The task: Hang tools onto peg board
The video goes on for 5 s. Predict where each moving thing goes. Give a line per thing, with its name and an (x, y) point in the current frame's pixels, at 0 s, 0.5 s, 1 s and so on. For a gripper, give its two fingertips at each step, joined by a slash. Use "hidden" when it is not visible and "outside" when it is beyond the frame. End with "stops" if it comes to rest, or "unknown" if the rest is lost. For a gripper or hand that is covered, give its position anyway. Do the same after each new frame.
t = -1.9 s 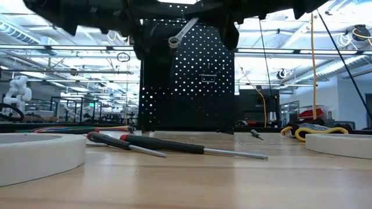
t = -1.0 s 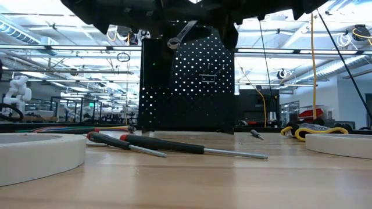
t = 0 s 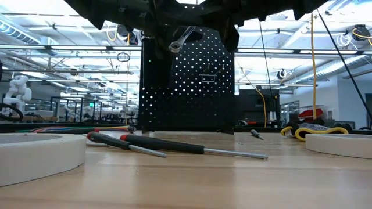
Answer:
silver combination wrench: (187, 34) (187, 34) (185, 30) (181, 17) (180, 13) (181, 8) (186, 7) (187, 8) (188, 12) (190, 20) (189, 25)
robot's left gripper: (201, 36)/(201, 23) (201, 30)/(201, 29) (196, 34)/(196, 34) (189, 15)/(189, 14) (189, 14)/(189, 14) (191, 6)/(191, 6) (197, 5)/(197, 5) (197, 6)/(197, 6) (197, 9)/(197, 1) (197, 16)/(197, 6) (197, 16)/(197, 6)
robot's right gripper: (185, 19)/(185, 20) (185, 19)/(185, 20) outside/(194, 14) outside/(202, 1) outside outside outside outside outside outside (190, 2)/(190, 3)

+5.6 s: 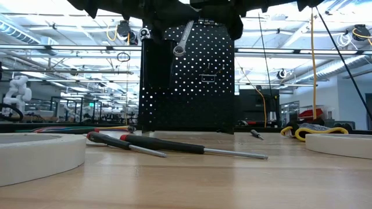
silver combination wrench: (188, 31) (169, 17) (158, 12) (157, 18) (156, 25) hidden hidden hidden hidden hidden hidden
robot's left gripper: (197, 18)/(197, 17) outside (160, 8)/(160, 8) (160, 12)/(160, 12) (159, 16)/(159, 16) (159, 18)/(160, 18) (155, 22)/(161, 19) outside (89, 57)/(86, 44) (54, 110)/(56, 106) (39, 138)/(38, 139)
robot's right gripper: (190, 5)/(192, 14) outside/(208, 13) (203, 5)/(208, 17) (204, 8)/(209, 20) (204, 8)/(209, 20) (204, 9)/(209, 21) (204, 9)/(209, 21) (205, 7)/(209, 20) (193, 21)/(197, 35) (170, 27)/(175, 44) (170, 31)/(175, 48)

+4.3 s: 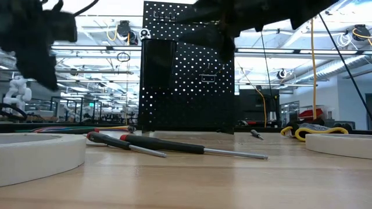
silver combination wrench: hidden hidden hidden (73, 129) (79, 128) (97, 120) (122, 98) (134, 88) (134, 88) (143, 84) (144, 83)
robot's left gripper: (57, 92)/(55, 83) (47, 128)/(47, 127) (36, 141)/(36, 141) (46, 138)/(46, 138) (64, 126)/(64, 126) (85, 118)/(85, 118) (110, 98)/(110, 98) (118, 90)/(118, 90) (119, 90)/(119, 90) (131, 86)/(131, 86) (132, 85)/(132, 85)
robot's right gripper: (176, 22)/(180, 39) (170, 30)/(174, 48) (170, 31)/(175, 48) (170, 31)/(175, 48) (170, 31)/(175, 48) (171, 38)/(173, 51) (174, 56)/(177, 67) (174, 58)/(177, 70) (162, 66)/(165, 79) stops

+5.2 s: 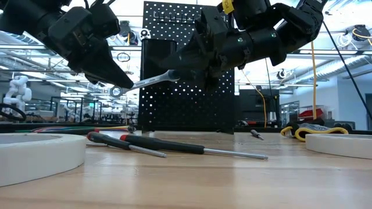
silver combination wrench: (145, 83) (144, 82) (141, 79) (138, 73) (133, 68) (134, 71) (134, 71) (136, 70) (127, 64) (120, 60) (137, 60)
robot's left gripper: (132, 85)/(132, 85) (134, 83)/(134, 83) (139, 81)/(138, 66) (151, 74)/(150, 56) (157, 73)/(155, 56) (152, 75)/(151, 67) (152, 71)/(151, 70) (152, 70)/(152, 69) (142, 63)/(141, 62) (147, 59)/(147, 58) (154, 61)/(154, 60)
robot's right gripper: (161, 66)/(164, 76) (163, 69)/(163, 70) (163, 66)/(163, 66) (161, 60)/(161, 61) (155, 58)/(155, 59) (155, 57)/(155, 58) (156, 57)/(156, 58) (155, 52)/(156, 62) (160, 19)/(161, 32) (179, 56)/(179, 56) (178, 67)/(178, 67)

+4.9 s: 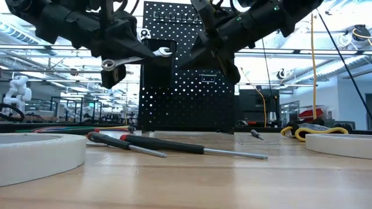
silver combination wrench: (137, 59) (139, 64) (141, 67) (144, 66) (142, 74) (139, 80) (144, 72) (143, 51) (142, 15) (144, 11) (147, 16)
robot's left gripper: (153, 60)/(153, 59) (155, 66)/(155, 65) (157, 68)/(157, 67) (158, 67)/(158, 66) (156, 72)/(156, 71) (154, 75)/(154, 74) (155, 73)/(155, 73) (153, 50)/(153, 49) (150, 5)/(150, 5) (150, 1)/(150, 1) (150, 9)/(150, 9)
robot's right gripper: (178, 67)/(178, 67) (178, 68)/(178, 68) (176, 65)/(176, 65) (171, 63)/(171, 63) (153, 61)/(153, 61) (149, 59)/(149, 59) (162, 35)/(163, 35) (175, 33)/(175, 33) (201, 30)/(201, 30) (203, 33)/(203, 33) (204, 34)/(204, 34)

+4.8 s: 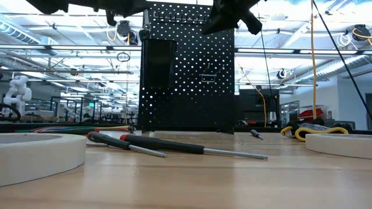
silver combination wrench: (146, 13) (149, 20) (151, 26) (152, 29) (152, 29) (153, 29) hidden hidden hidden hidden hidden
robot's left gripper: (150, 6)/(151, 6) (152, 14)/(153, 14) (155, 20)/(155, 20) (157, 26)/(157, 26) (157, 25)/(157, 25) (157, 25)/(158, 25) (155, 29)/(158, 26) (146, 3)/outside outside (57, 33)/(49, 17) outside
robot's right gripper: (204, 33)/(204, 33) (205, 37)/(205, 37) (206, 39)/(206, 39) (206, 40)/(206, 40) (206, 40)/(206, 40) (206, 40)/(206, 40) (206, 40)/(206, 40) (205, 40)/(205, 40) (203, 40)/(203, 40) (182, 42)/(182, 42) (174, 56)/(174, 56)

